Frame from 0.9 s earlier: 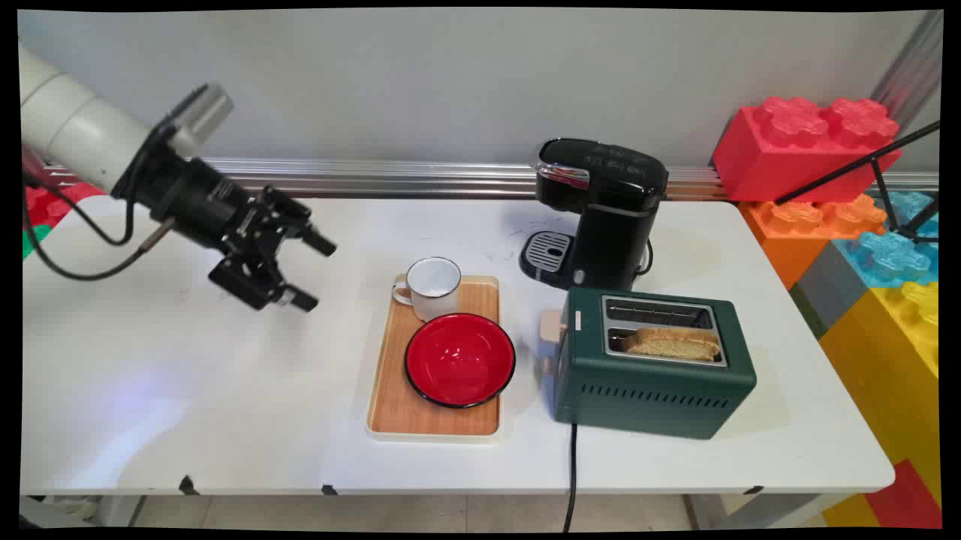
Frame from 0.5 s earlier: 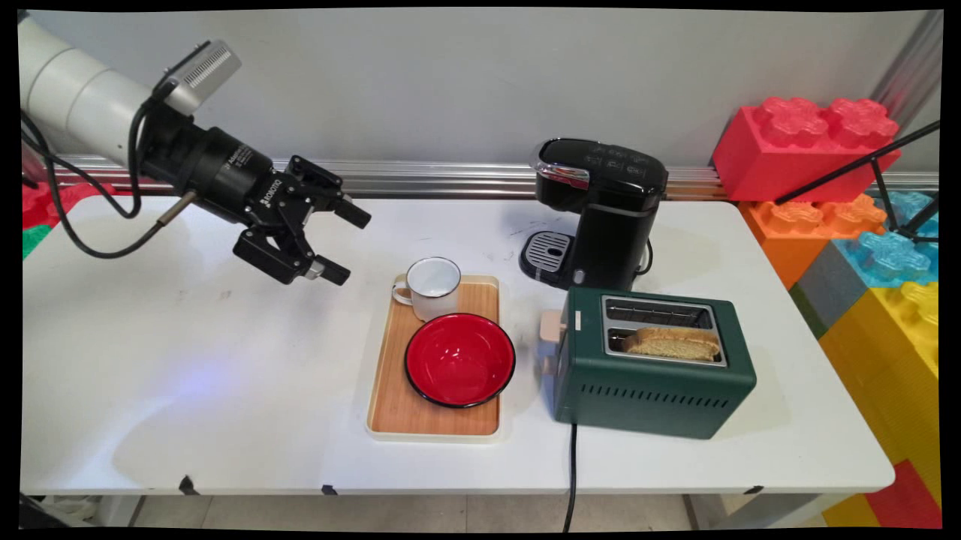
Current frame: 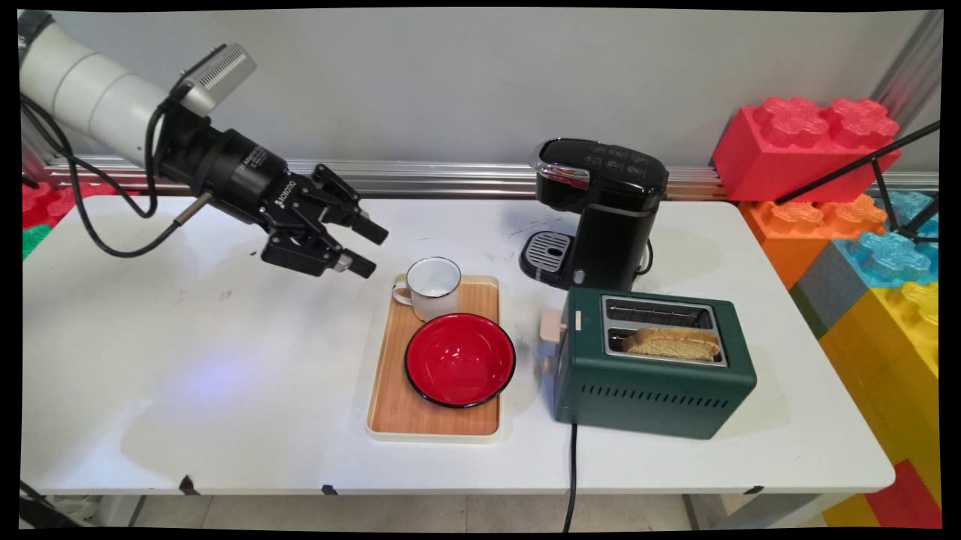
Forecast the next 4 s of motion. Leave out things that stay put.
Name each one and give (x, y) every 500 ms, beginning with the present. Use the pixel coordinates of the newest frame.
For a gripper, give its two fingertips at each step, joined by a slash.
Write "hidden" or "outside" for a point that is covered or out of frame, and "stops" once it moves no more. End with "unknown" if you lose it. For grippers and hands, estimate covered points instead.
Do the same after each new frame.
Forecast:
black robot gripper: (384, 239)/(372, 272) (400, 251)/(395, 262) (453, 256)/(449, 265) (508, 263)/(504, 272) (539, 287)/(535, 296) (552, 302)/(548, 311) (558, 313)/(554, 321) (555, 322)/(551, 331) (553, 332)/(548, 341)

